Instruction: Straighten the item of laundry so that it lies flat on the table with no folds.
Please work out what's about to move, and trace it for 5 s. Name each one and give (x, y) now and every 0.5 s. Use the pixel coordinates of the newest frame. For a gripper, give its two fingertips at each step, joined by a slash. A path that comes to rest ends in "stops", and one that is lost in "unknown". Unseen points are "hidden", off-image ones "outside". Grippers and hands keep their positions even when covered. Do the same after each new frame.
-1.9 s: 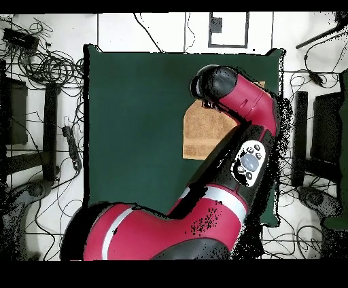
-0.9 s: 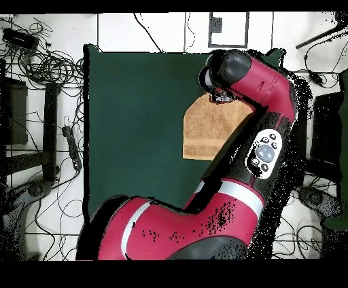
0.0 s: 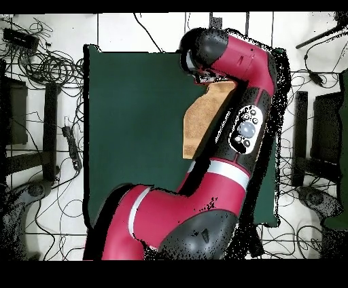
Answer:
gripper: (205, 69)/(206, 81) (198, 67)/(199, 78) (203, 70)/(204, 82) (207, 75)/(208, 86) (208, 76)/(209, 87) (208, 77)/(209, 88) (208, 77)/(209, 88) (209, 83)/(209, 83) (209, 82)/(209, 82) (207, 85)/(207, 88) (206, 85)/(207, 95)

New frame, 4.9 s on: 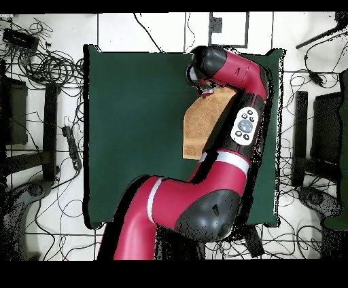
orange towel: (225, 122) (225, 122) (225, 122) (225, 122) (225, 122) (225, 122) (225, 122) (225, 121) (224, 120) (223, 117) (220, 103)
gripper: (206, 84)/(207, 94) (206, 85)/(207, 95) (208, 87)/(209, 97) (211, 87)/(211, 97) (211, 88)/(212, 98) (211, 89)/(212, 99) (210, 90)/(211, 100) (208, 91)/(209, 101) (209, 96)/(209, 96) (208, 94)/(208, 94) (209, 75)/(209, 75)

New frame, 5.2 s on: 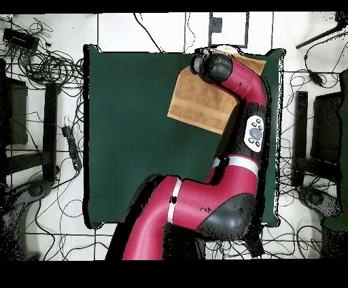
orange towel: (217, 91) (216, 87) (216, 83) (214, 77) stops
gripper: (207, 62)/(207, 62) (206, 59)/(206, 59) (207, 53)/(207, 53) (207, 45)/(207, 45) (208, 35)/(206, 45) (208, 36)/(206, 47) (207, 37)/(206, 48) (207, 35)/(206, 47) (215, 43)/(215, 55) (221, 73)/(222, 84) (240, 73)/(241, 84)

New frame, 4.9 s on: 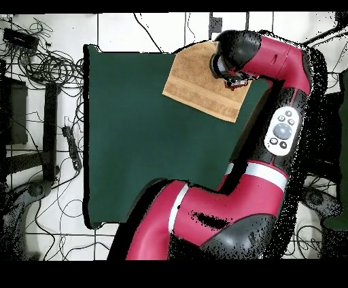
gripper: (236, 74)/(237, 86) (242, 73)/(243, 84) (240, 78)/(241, 89) (239, 85)/(240, 96) (231, 91)/(232, 101) (227, 92)/(227, 102) (225, 91)/(226, 101) (225, 90)/(226, 100) (224, 92)/(225, 102) (222, 96)/(222, 106) (221, 98)/(220, 108)

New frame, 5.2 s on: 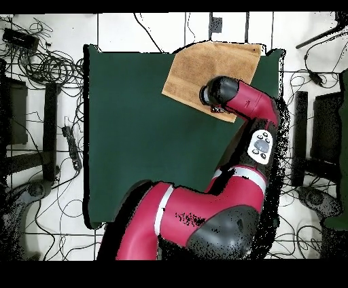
gripper: (221, 98)/(220, 108) (220, 100)/(219, 110) (219, 103)/(217, 113) (218, 106)/(216, 115) (218, 109)/(216, 118) (216, 119)/(213, 129) (215, 126)/(213, 135) (215, 127)/(213, 136) (215, 129)/(213, 138) (214, 137)/(212, 146) (216, 140)/(214, 149)

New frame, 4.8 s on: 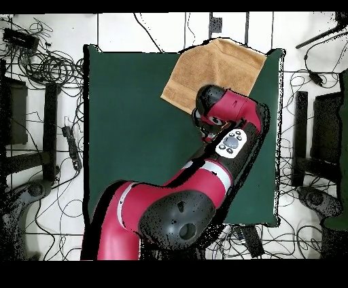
gripper: (215, 140)/(213, 148) (220, 138)/(217, 147) (234, 118)/(230, 128) (255, 95)/(251, 106) (249, 95)/(246, 106) (237, 99)/(235, 109) (229, 96)/(226, 106) (225, 99)/(223, 108) (225, 98)/(223, 107) (225, 98)/(223, 107) (226, 100)/(224, 110)

